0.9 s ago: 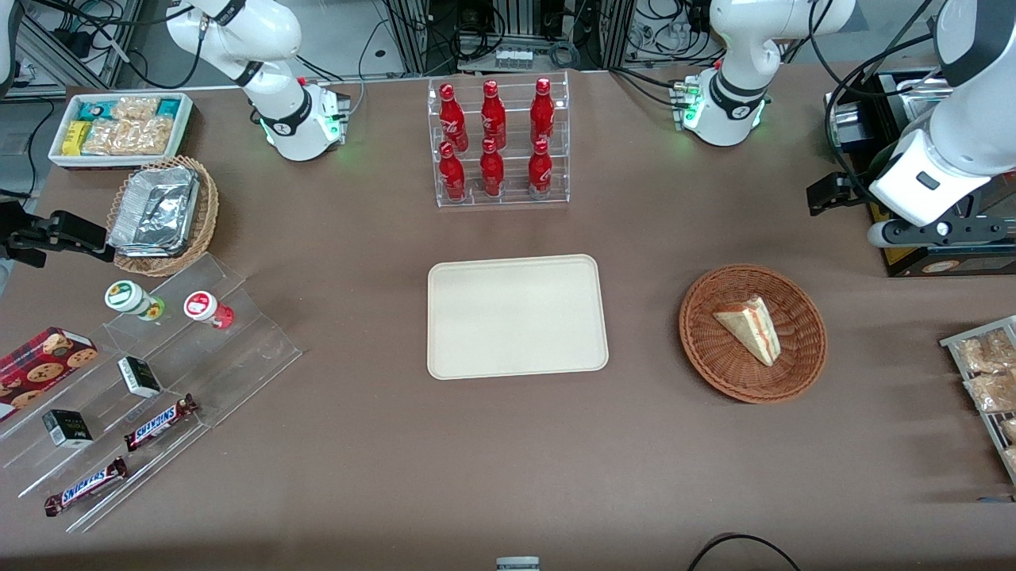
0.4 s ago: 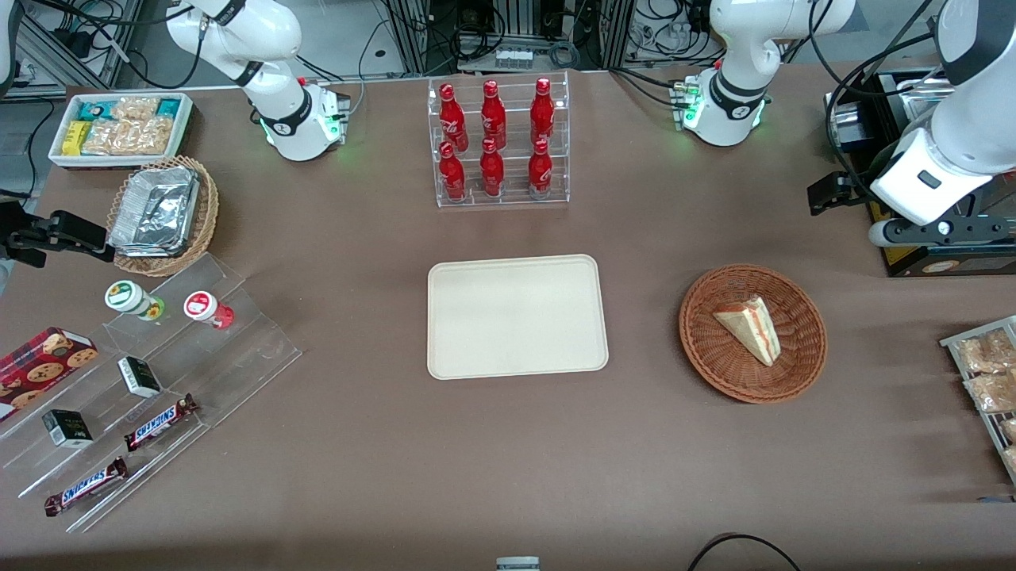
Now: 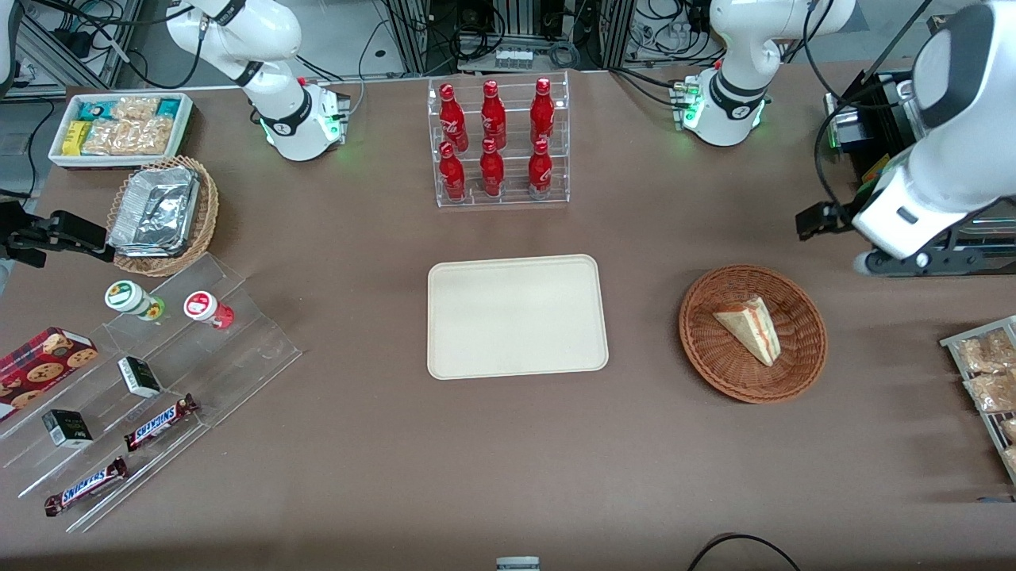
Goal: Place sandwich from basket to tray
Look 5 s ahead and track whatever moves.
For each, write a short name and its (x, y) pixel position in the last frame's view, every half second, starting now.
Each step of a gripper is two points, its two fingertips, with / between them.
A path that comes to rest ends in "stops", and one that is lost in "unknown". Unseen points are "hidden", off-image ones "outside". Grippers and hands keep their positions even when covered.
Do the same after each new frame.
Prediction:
triangular sandwich: (749, 328) (749, 328) (749, 328) (749, 328) (749, 328) (749, 328) (749, 328) (749, 328) (743, 324) (705, 320) (623, 323)
gripper: (804, 236)/(864, 234) (776, 274)/(830, 272) (761, 306)/(812, 304) (757, 322)/(804, 312) (750, 333)/(789, 310) (741, 325)/(776, 301) (738, 324)/(770, 300) (744, 320)/(756, 309) (748, 309)/(753, 305) (710, 303)/(716, 300) (617, 299)/(624, 298)

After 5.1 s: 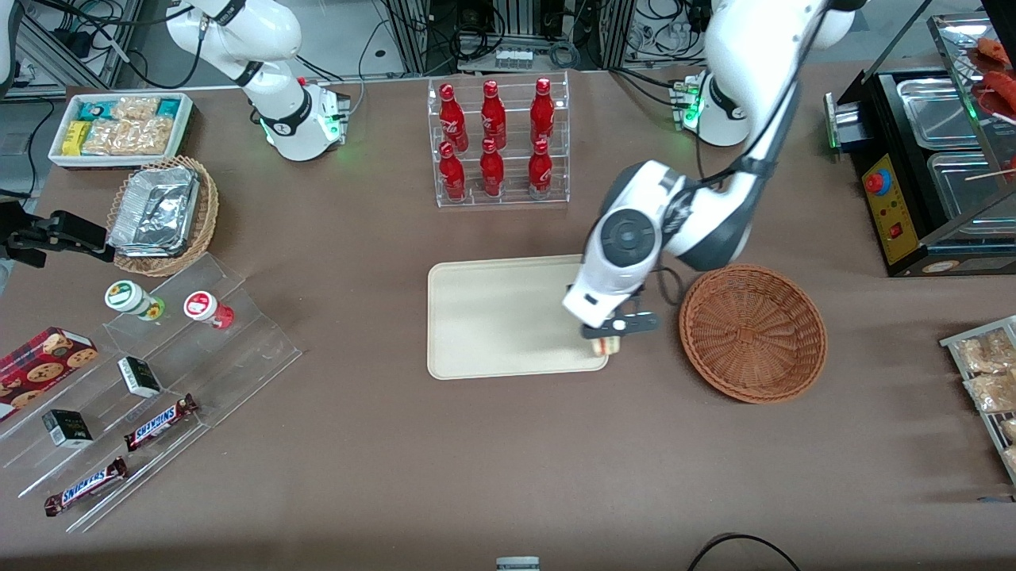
triangular sandwich: (602, 324) (546, 319) (530, 319) (525, 321) stops
gripper: (598, 299)/(605, 298) (542, 296)/(548, 295) (528, 298)/(534, 297) (524, 301)/(530, 300) (519, 303)/(525, 303) (516, 303)/(528, 302) (497, 302)/(539, 299) (493, 291)/(538, 288) (526, 282)/(575, 284) (610, 287)/(663, 288) (703, 274)/(759, 277)

